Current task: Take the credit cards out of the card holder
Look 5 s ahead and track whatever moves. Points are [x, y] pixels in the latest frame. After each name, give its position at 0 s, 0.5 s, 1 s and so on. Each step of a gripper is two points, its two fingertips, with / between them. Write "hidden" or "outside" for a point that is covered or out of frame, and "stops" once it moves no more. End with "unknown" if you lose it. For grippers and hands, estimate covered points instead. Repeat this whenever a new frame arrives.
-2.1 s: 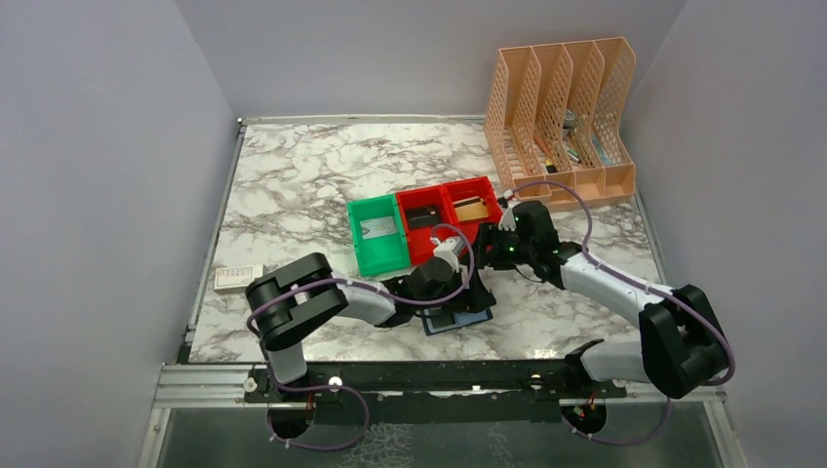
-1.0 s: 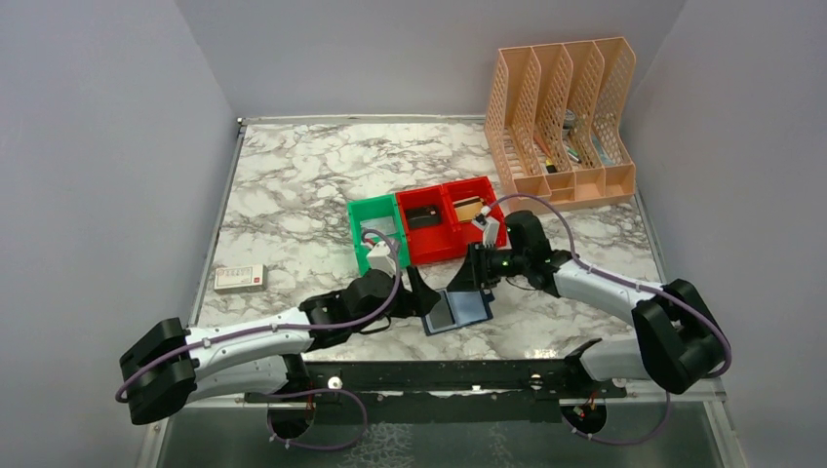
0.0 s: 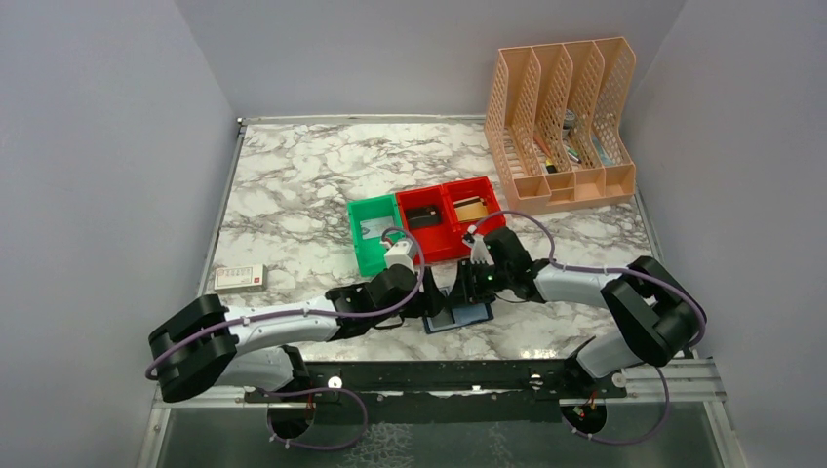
dark blue card holder: [457, 309] [461, 309] [467, 308] [468, 309] [470, 309] [472, 309] [472, 310] [473, 312] [474, 314] [467, 312] [456, 306]
black credit card: [441, 313] [444, 311] [450, 309] [451, 310] [454, 310] [455, 310] [455, 310] [457, 310] [461, 311] stops
robot's left gripper: [423, 299]/[445, 300] [430, 305]/[446, 306] [436, 306]/[445, 307] [446, 306]/[449, 307] [448, 309]/[452, 309] [446, 310]/[451, 310] [440, 310]/[446, 311] [445, 310]/[445, 310] [445, 310]/[445, 310] [439, 310]/[440, 310] [417, 307]/[431, 307]
robot's right gripper: [447, 303]/[452, 302] [452, 302]/[457, 301] [457, 304]/[462, 304] [459, 306]/[465, 306] [461, 306]/[467, 307] [462, 307]/[468, 307] [463, 308]/[468, 309] [464, 310]/[465, 310] [470, 311]/[471, 311] stops

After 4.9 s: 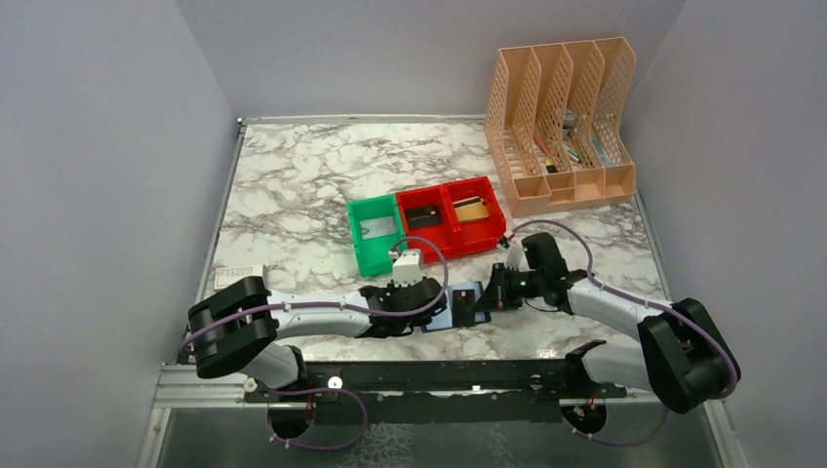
black credit card: [464, 306] [464, 305] [464, 304] [465, 303] [467, 300] [465, 269] [453, 220] [432, 216] hidden hidden hidden
robot's left gripper: [418, 309]/[427, 309] [445, 297]/[461, 299] [449, 304]/[460, 305] [452, 306]/[458, 307] [447, 307]/[457, 307] [414, 293]/[444, 295] [373, 285]/[407, 282] [364, 292]/[398, 289] stops
robot's right gripper: [474, 307]/[475, 308] [471, 304]/[472, 305] [469, 302]/[470, 302] [465, 301]/[468, 302] [469, 299]/[470, 300] [471, 269]/[472, 269] [463, 217]/[464, 216] [434, 216]/[435, 214] [438, 218]/[438, 217] [429, 217]/[429, 215] [422, 212]/[423, 211]

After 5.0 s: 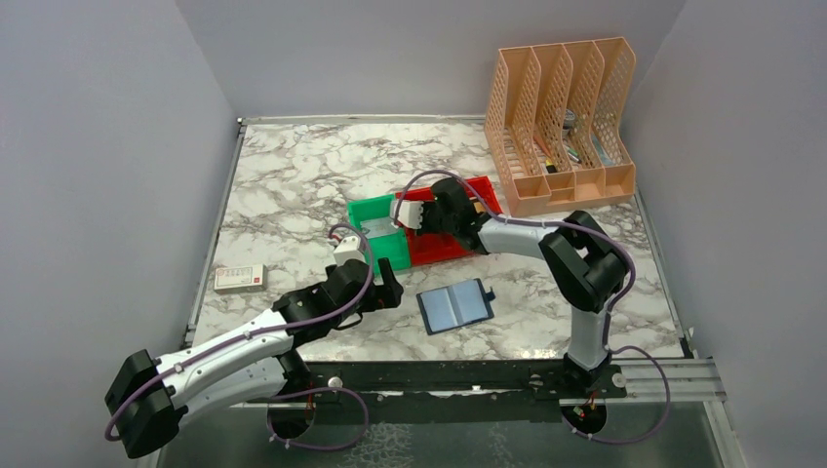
robot's left gripper: [366, 291]/[401, 288] [369, 292]/[404, 290] [378, 292]/[412, 290] [409, 295]/[432, 293] [424, 308]/[444, 308] [434, 310]/[450, 310] [442, 310]/[455, 310] [427, 309]/[446, 309] [421, 308]/[441, 309] [420, 312]/[440, 313] [432, 307]/[446, 308]
robot's right gripper: [422, 212]/[423, 211] [424, 220]/[424, 212] [419, 216]/[424, 200] [452, 251]/[471, 244] [468, 297]/[485, 293] [468, 304]/[482, 301] [461, 311]/[464, 311] stops

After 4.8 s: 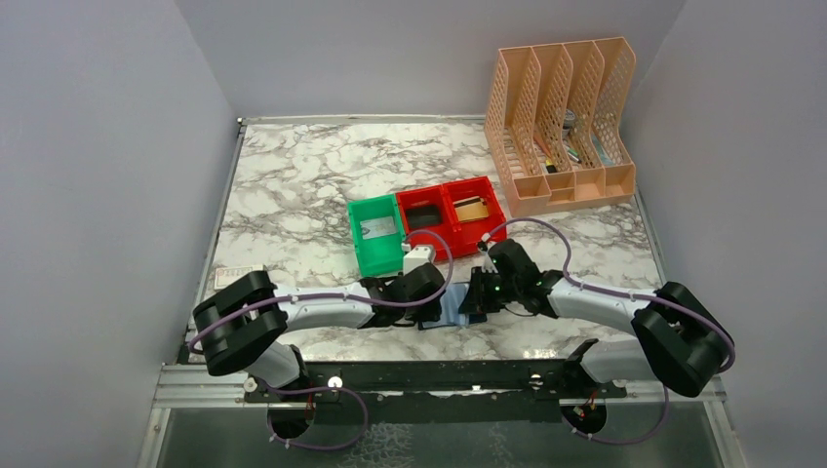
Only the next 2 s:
robot's left gripper: [426, 310]/[441, 311] [439, 308]/[452, 310] [421, 308]/[439, 309] [393, 285]/[425, 287] [346, 222]/[387, 220]
robot's right gripper: [460, 310]/[462, 309] [459, 309]/[462, 309] [468, 302]/[479, 301] [489, 249]/[516, 250] [488, 185]/[529, 180]

